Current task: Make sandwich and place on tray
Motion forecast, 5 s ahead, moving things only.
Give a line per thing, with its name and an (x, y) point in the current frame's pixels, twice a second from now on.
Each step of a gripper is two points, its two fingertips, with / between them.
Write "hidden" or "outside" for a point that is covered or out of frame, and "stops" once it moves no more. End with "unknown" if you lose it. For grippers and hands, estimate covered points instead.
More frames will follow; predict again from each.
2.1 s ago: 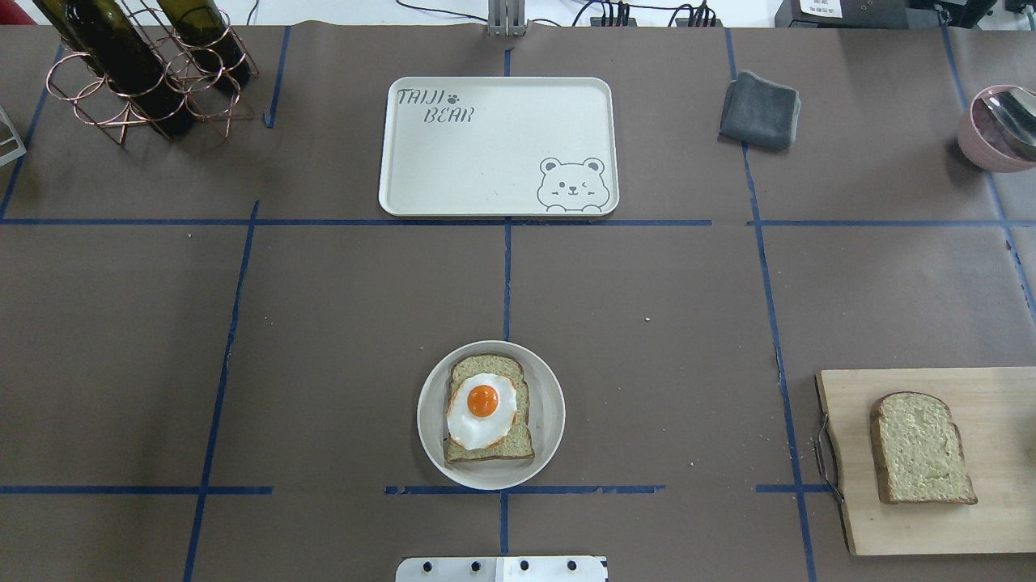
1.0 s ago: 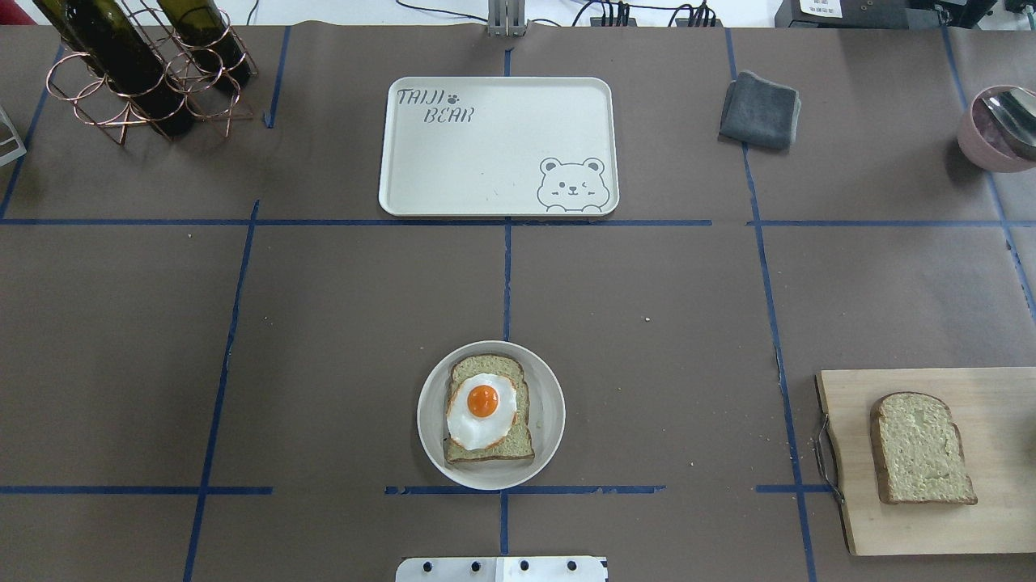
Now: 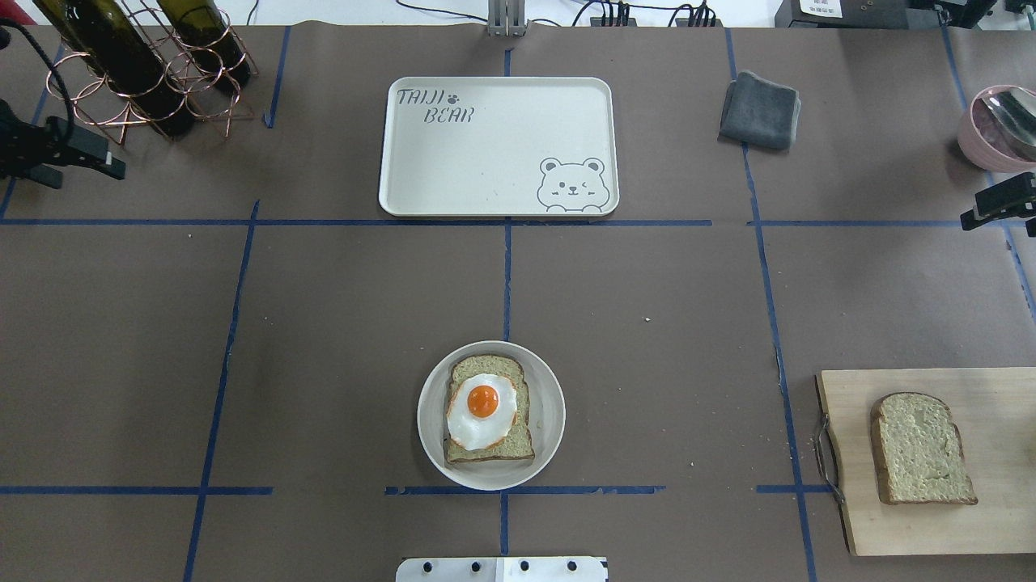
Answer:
plain bread slice: (923, 448) (923, 448) (923, 448) (923, 448) (928, 452) (928, 453) (926, 454) (925, 454) (907, 439) (881, 402) (785, 362)
robot's left gripper: (106, 196)/(165, 184) (216, 241)/(275, 221) (274, 269)/(331, 246) stops
robot's right gripper: (946, 243)/(1008, 249) (939, 341)/(1000, 349) (928, 417)/(988, 422) (935, 440)/(985, 443) (942, 448)/(980, 450) (936, 446)/(972, 448) (940, 447)/(967, 448) (949, 448)/(955, 448) (936, 437)/(942, 437) (913, 393)/(916, 393) (794, 329)/(797, 330)

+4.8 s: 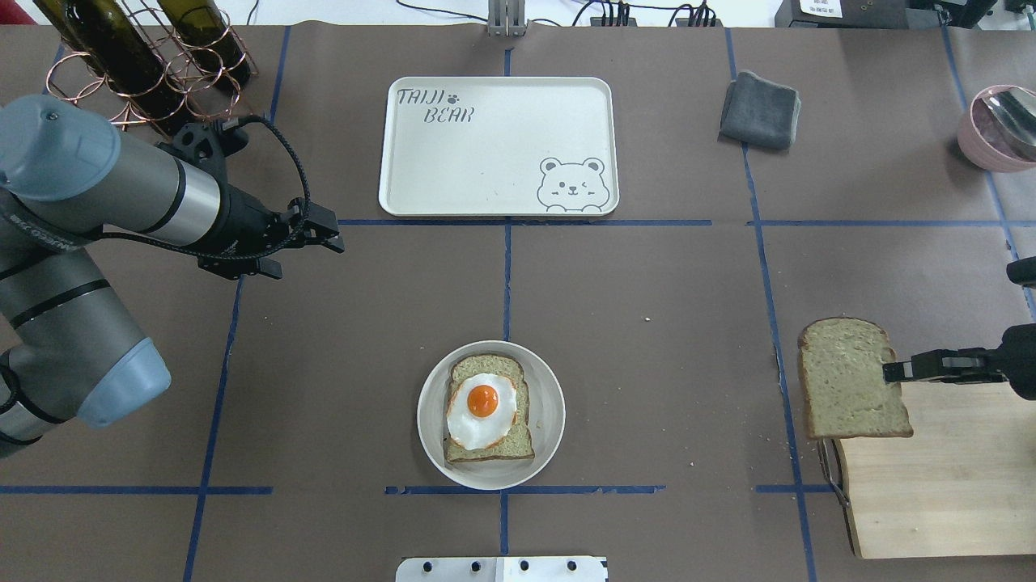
plain bread slice: (853, 380) (665, 330) (556, 363) (486, 401) stops
robot's left gripper: (281, 271)/(338, 247) (280, 272)/(337, 249) (280, 273)/(337, 250) (279, 275)/(336, 251) (281, 274)/(337, 251) (301, 289)/(357, 267) (355, 346)/(406, 326) (394, 386)/(426, 376) (407, 407)/(434, 400) (414, 423)/(439, 417) (421, 423)/(433, 420)
robot's right gripper: (851, 353)/(854, 353) (686, 314)/(690, 314) (549, 375)/(554, 375) (516, 393)/(520, 393) (512, 388)/(518, 388) (500, 376)/(545, 378) (546, 324)/(610, 334) (604, 286)/(670, 295) (637, 277)/(703, 284) (646, 277)/(712, 283) (647, 276)/(714, 283)

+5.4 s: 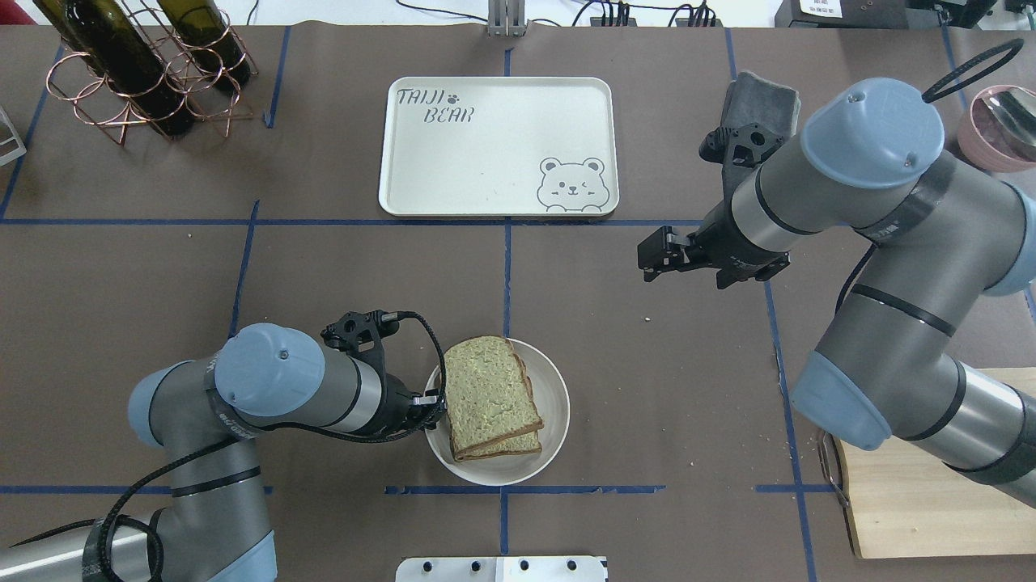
plain bread slice: (490, 396) (509, 383) (510, 325) (502, 228) (491, 152) (487, 134) stops
bread slice with egg topping: (495, 406) (516, 398) (523, 344) (515, 249) (503, 173) (498, 153) stops
round white plate: (495, 412) (518, 402) (524, 342) (516, 245) (501, 167) (495, 147) stops
robot's left gripper: (430, 422)/(432, 421) (446, 422)/(448, 421) (456, 368)/(458, 366) (459, 270)/(461, 268) (455, 196)/(456, 194) (451, 189)/(452, 187) (451, 188)/(455, 182) (407, 196)/(445, 157) (332, 210)/(385, 180) (186, 196)/(255, 187) outside/(45, 180)
robot's right gripper: (652, 274)/(718, 281) (671, 271)/(738, 278) (755, 283)/(822, 281) (835, 282)/(901, 274) (882, 276)/(948, 266) (891, 270)/(957, 261) (892, 267)/(958, 258) (896, 266)/(963, 257) (952, 254)/(1021, 244) outside outside

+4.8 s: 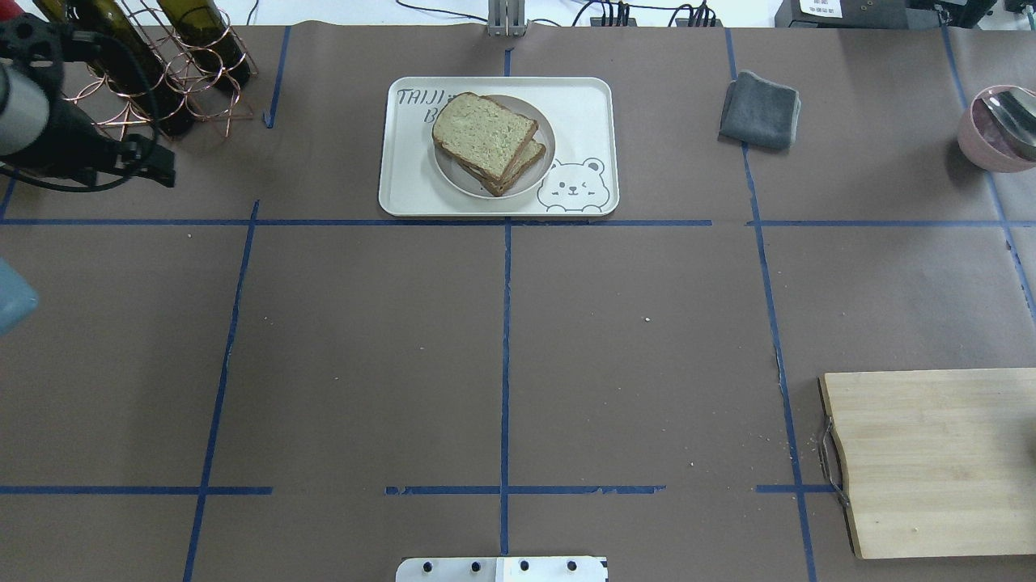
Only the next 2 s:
robot's left gripper: (57, 175)/(132, 179) outside outside outside outside

